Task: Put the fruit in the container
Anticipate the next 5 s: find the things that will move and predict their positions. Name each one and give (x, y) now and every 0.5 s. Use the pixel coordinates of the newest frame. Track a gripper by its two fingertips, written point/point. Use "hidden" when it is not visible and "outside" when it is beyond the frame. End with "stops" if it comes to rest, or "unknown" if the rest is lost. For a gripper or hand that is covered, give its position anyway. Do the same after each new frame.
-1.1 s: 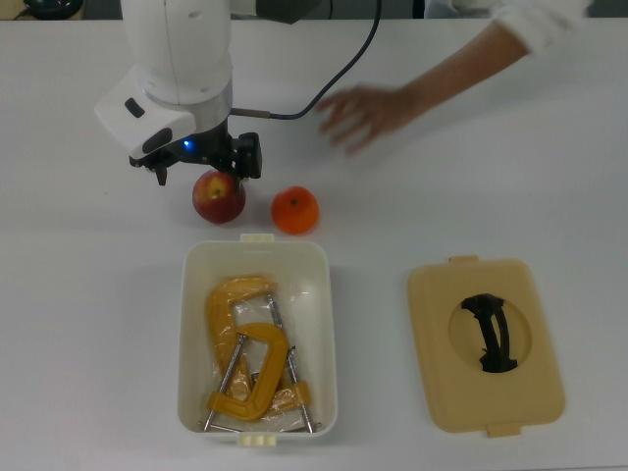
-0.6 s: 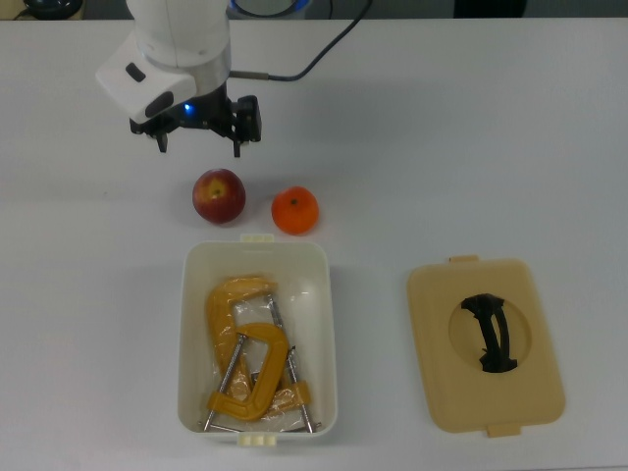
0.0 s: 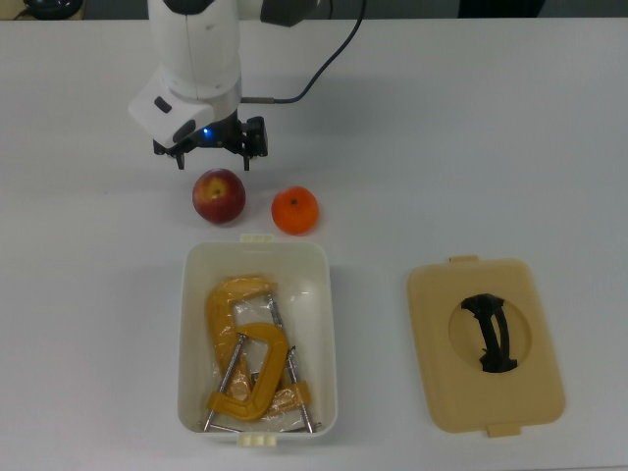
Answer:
red apple: (219, 196) (217, 197) (216, 198) (218, 207) (222, 260) (232, 295) (237, 299) stops
gripper: (186, 166)/(245, 167) (192, 201)/(248, 201) (191, 205)/(242, 204) (190, 202)/(250, 203) (199, 261)/(259, 266) (203, 240)/(271, 247) (233, 192)/(295, 195) (252, 190)/(309, 190) (268, 199)/(320, 197) (275, 206)/(314, 204) (275, 202)/(318, 200)

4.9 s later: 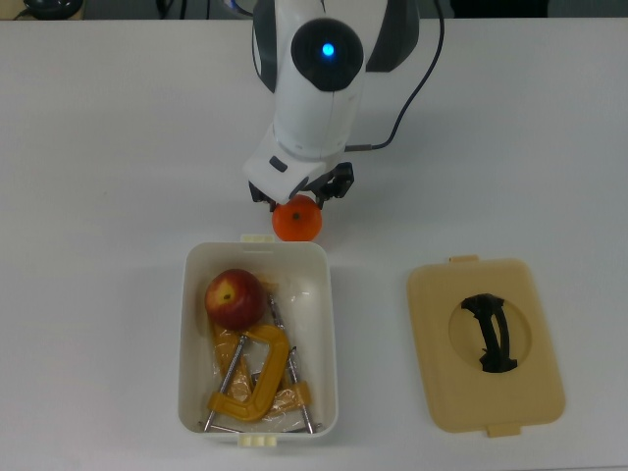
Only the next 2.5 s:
orange mandarin: (296, 219) (294, 186) (277, 233) (292, 290) (302, 307) (302, 307)
gripper: (276, 208)/(318, 206) (270, 174)/(317, 171) (240, 218)/(290, 218) (220, 231)/(288, 232) (187, 149)/(256, 149) (182, 150)/(251, 151)

